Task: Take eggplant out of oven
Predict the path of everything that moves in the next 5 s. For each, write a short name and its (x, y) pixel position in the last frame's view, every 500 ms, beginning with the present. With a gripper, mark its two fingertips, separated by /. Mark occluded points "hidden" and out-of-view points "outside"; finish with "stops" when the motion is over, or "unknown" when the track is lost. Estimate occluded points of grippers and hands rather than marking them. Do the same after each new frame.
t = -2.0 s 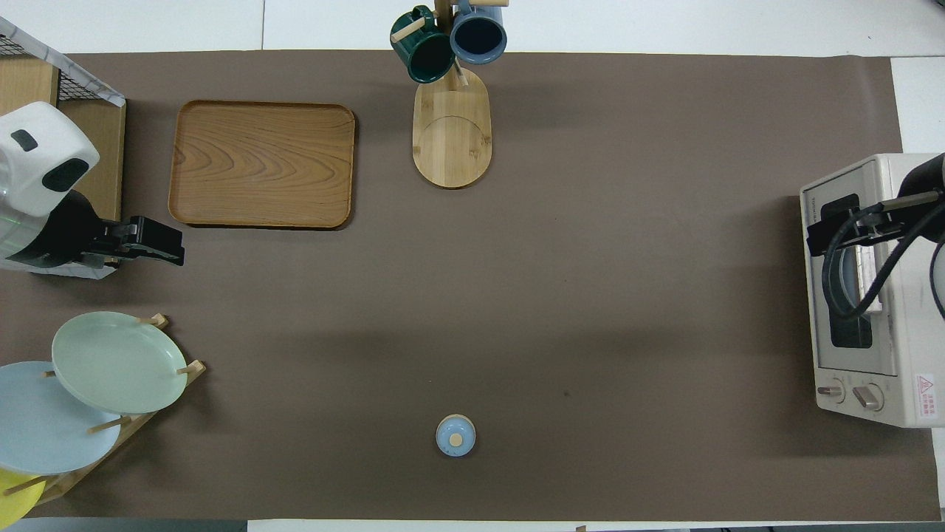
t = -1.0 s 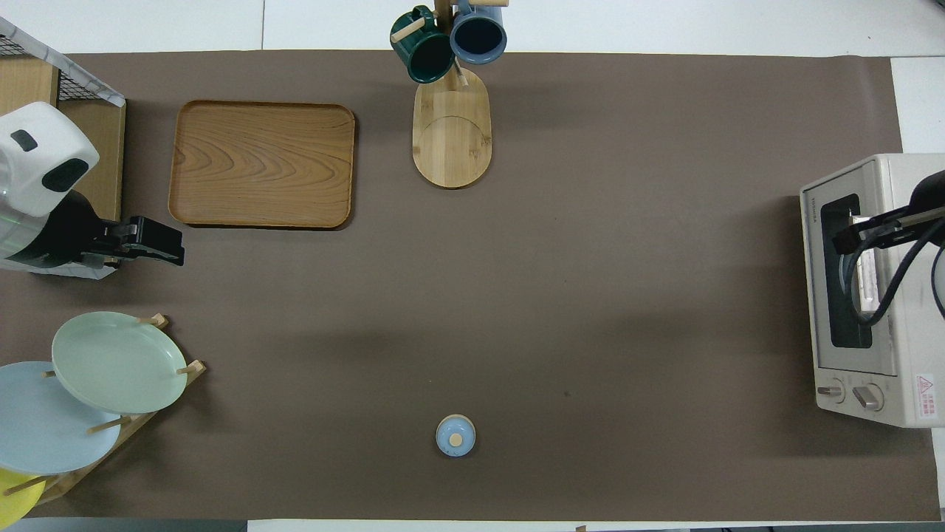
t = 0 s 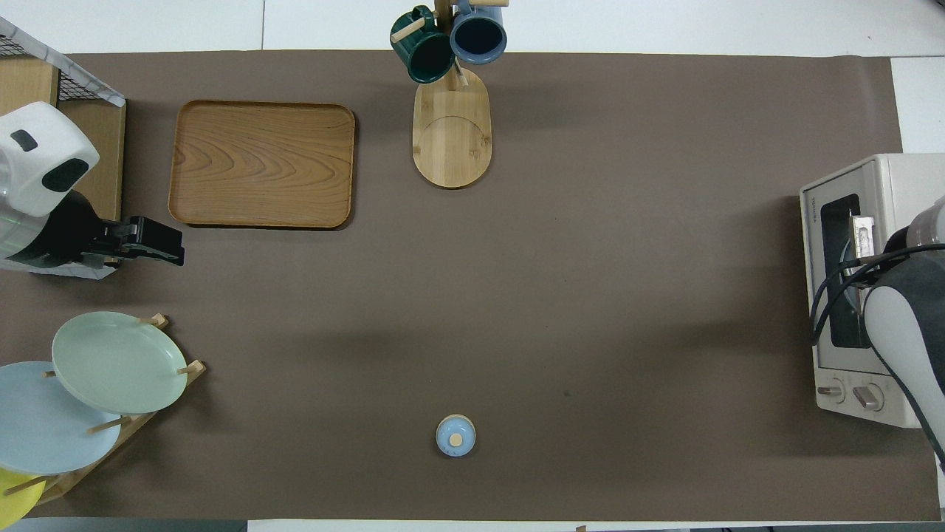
dark purple eggplant: hidden hidden hidden hidden hidden hidden (820, 272) (802, 269) (696, 281) (541, 299) (471, 306)
light blue plate: hidden hidden hidden hidden hidden hidden (824, 269) (809, 264) (697, 274) (534, 295) (469, 307)
toaster oven door: (849, 270) (824, 270) (790, 274) (772, 277) stops
robot's right gripper: (863, 279)/(863, 279) (831, 281)/(830, 281) (740, 274)/(740, 274) (714, 274)/(713, 274) (699, 271)/(698, 271) (759, 267)/(721, 270) (795, 279)/(757, 282) (778, 286)/(773, 287) (647, 281)/(645, 282) (461, 308)/(459, 308) (414, 313)/(412, 313)

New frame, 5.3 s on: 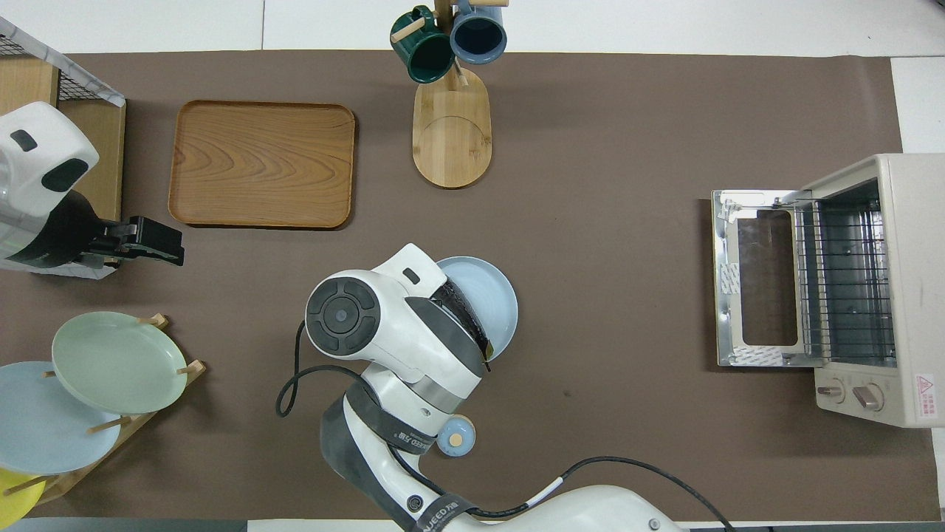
dark purple eggplant: (462, 312) (459, 312) (459, 312) (459, 312) (461, 312) (440, 292) (374, 244) (251, 199) (250, 180) stops
toaster oven door: (766, 278) (766, 278) (766, 278) (766, 278) (767, 278) (781, 276) (814, 272) (849, 270) stops
robot's left gripper: (174, 254)/(99, 257) (180, 250)/(104, 258) (326, 251)/(261, 276) (453, 269)/(406, 300) (477, 287)/(436, 315) (465, 291)/(450, 302) (378, 218)/(359, 226) (262, 178)/(243, 183) (263, 164)/(245, 165) (265, 161)/(227, 162) (213, 149)/(154, 158)
robot's right gripper: (412, 308)/(394, 309) (516, 274)/(512, 274) (671, 271)/(670, 271) (695, 279)/(694, 279) (704, 283)/(704, 283) (722, 278)/(721, 278) (802, 271)/(801, 271) (868, 274)/(868, 274) (882, 265)/(837, 274) (883, 255)/(811, 274) (889, 257)/(817, 274)

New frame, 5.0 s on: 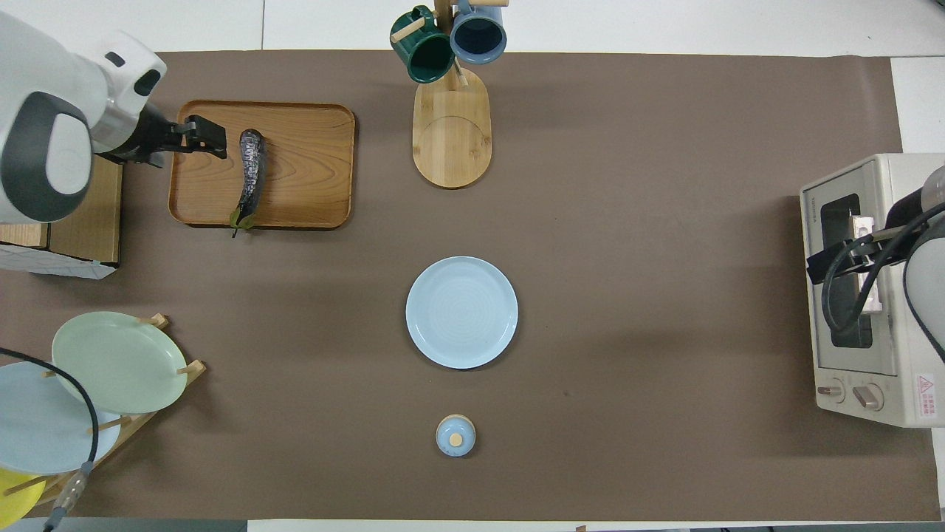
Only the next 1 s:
robot's left gripper: (215, 149)/(156, 158) (144, 214)/(66, 225) (155, 254)/(78, 264)

